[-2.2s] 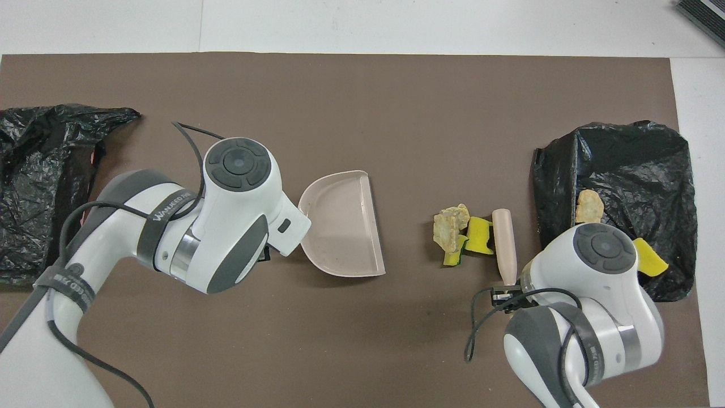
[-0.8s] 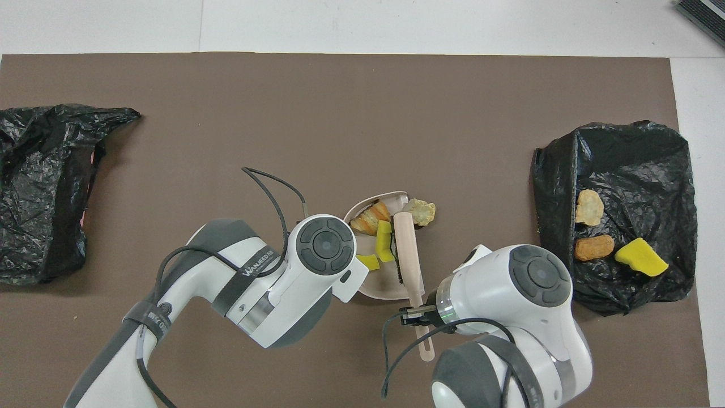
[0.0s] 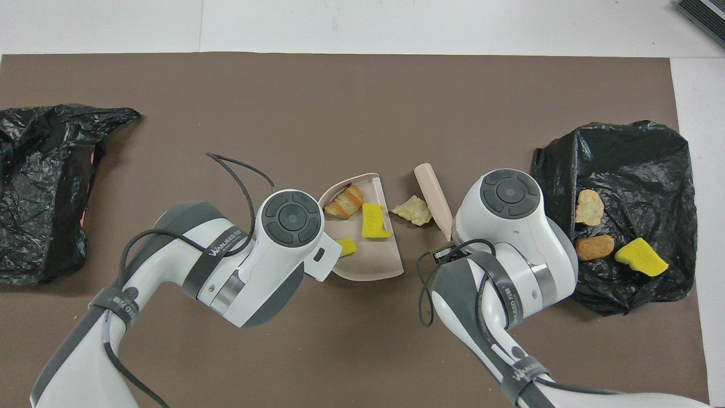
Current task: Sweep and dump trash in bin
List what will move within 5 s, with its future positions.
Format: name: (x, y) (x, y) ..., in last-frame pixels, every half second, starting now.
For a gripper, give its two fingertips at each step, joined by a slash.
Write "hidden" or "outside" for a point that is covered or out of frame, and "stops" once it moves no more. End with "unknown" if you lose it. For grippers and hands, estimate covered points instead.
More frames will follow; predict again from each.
beige dustpan: (342, 235) (347, 236) (350, 226) (347, 218) (328, 207) (282, 193) (198, 185) (94, 192) (26, 197) (5, 194) hidden
beige hand brush: (450, 230) (397, 261) (423, 274) (447, 299) (442, 330) (403, 347) (373, 354) (371, 352) (372, 344) stops
striped bread piece: (344, 202) (349, 204) (354, 196) (354, 188) (340, 175) (299, 160) (220, 151) (121, 157) (35, 159) hidden hidden
pale nugget piece: (411, 211) (367, 224) (387, 219) (395, 213) (379, 200) (334, 185) (251, 180) (152, 188) (68, 192) (40, 201) (40, 218)
large yellow sponge piece: (375, 222) (359, 231) (367, 223) (369, 216) (354, 205) (308, 190) (224, 184) (124, 191) (39, 196) hidden hidden
small yellow sponge piece: (344, 247) (349, 244) (346, 239) (341, 233) (325, 223) (280, 211) (196, 203) (97, 209) hidden hidden hidden
robot's left gripper: (282, 253)/(279, 239) (290, 253)/(287, 239) (286, 239)/(285, 225) (282, 226)/(282, 212) (269, 215)/(270, 200) (222, 202)/(223, 187) (136, 189)/(139, 174) (20, 192)/(24, 176) outside outside outside
robot's right gripper: (465, 252)/(454, 256) (408, 290)/(397, 292) (428, 289)/(415, 291) (466, 355)/(450, 356) (468, 367)/(453, 368) (411, 390)/(397, 391) (372, 391)/(360, 391) (380, 390)/(368, 391) (381, 379)/(369, 379) (380, 377)/(365, 378) (388, 369)/(342, 370)

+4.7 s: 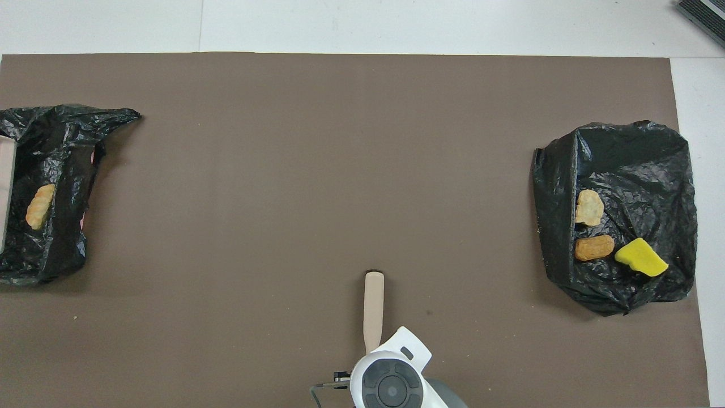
beige dustpan: (2, 193) hidden hidden hidden (11, 182) (44, 179) (138, 180) (238, 186) (318, 191) (363, 193) (379, 194)
robot's left gripper: outside outside outside outside outside outside (52, 206)/(45, 188) (188, 239)/(175, 226) (294, 247)/(278, 240) (361, 241)/(346, 238) (382, 234)/(356, 232)
robot's right gripper: (384, 376)/(358, 377) (396, 353)/(349, 353) (455, 322)/(404, 322) (565, 283)/(510, 287) (608, 260)/(550, 265) (662, 222)/(599, 221) (692, 194)/(626, 192) (695, 192)/(629, 191) (711, 194)/(645, 193) (715, 210)/(648, 208) (716, 211)/(649, 209)

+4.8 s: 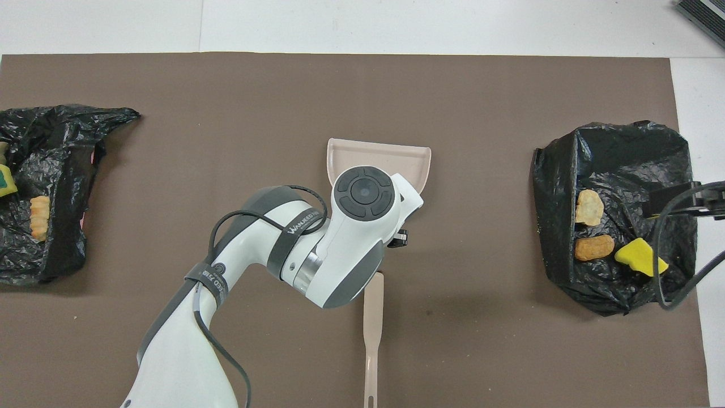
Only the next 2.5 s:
robot's left gripper: (377, 242)/(363, 240) (353, 205)/(311, 202) (266, 169)/(223, 164) (180, 154)/(130, 149) (111, 172)/(53, 171) (78, 208)/(13, 205)

